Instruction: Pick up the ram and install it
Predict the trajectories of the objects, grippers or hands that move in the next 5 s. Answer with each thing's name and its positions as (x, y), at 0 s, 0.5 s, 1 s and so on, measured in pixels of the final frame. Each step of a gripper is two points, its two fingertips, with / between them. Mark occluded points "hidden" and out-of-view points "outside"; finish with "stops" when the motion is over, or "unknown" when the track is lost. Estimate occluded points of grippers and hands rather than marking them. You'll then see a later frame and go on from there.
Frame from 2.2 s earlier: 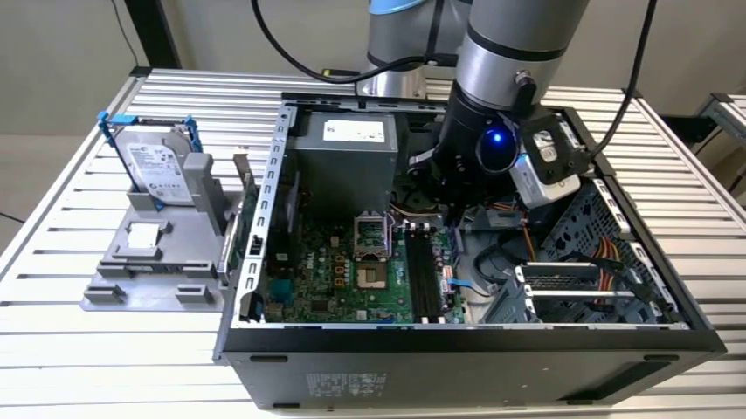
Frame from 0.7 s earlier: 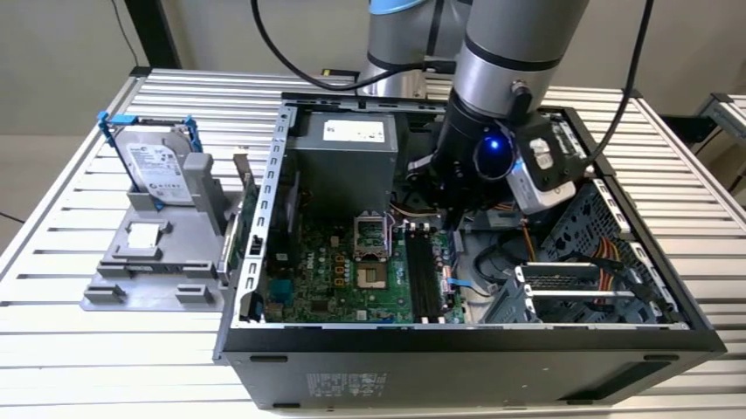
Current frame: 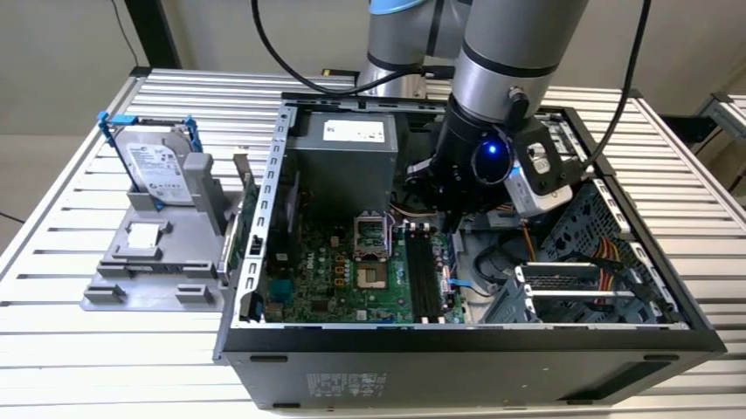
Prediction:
RAM stick: (449, 248) (449, 249) (448, 250) (448, 251) (448, 253) (447, 254) (446, 256) (445, 259) (444, 261) stops
gripper: (448, 228)/(448, 228) (447, 230)/(447, 230) (447, 230)/(447, 230) (446, 231)/(446, 231) (446, 233)/(446, 233) (445, 234)/(445, 234) (444, 237)/(444, 237) (443, 239)/(443, 239) (442, 242)/(442, 242) (441, 245)/(441, 245) (441, 248)/(441, 248)

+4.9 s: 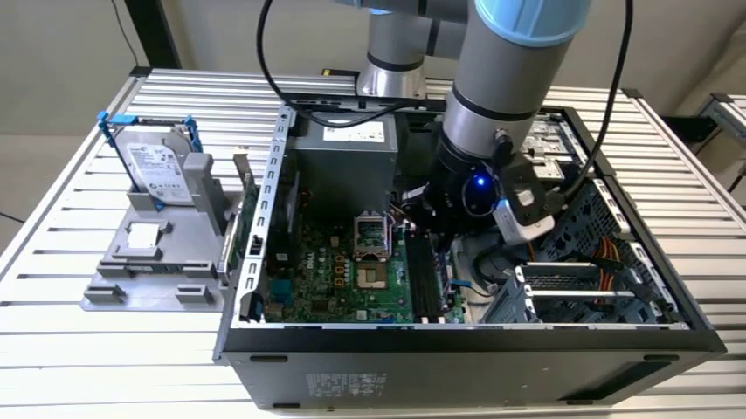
RAM stick: (443, 267) (442, 269) (442, 271) (442, 274) (442, 275) (442, 275) (441, 276) stops
gripper: (441, 248)/(441, 248) (440, 251)/(440, 251) (440, 253)/(440, 253) (440, 256)/(440, 256) (440, 257)/(440, 257) (440, 258)/(440, 258) (439, 259)/(439, 259) stops

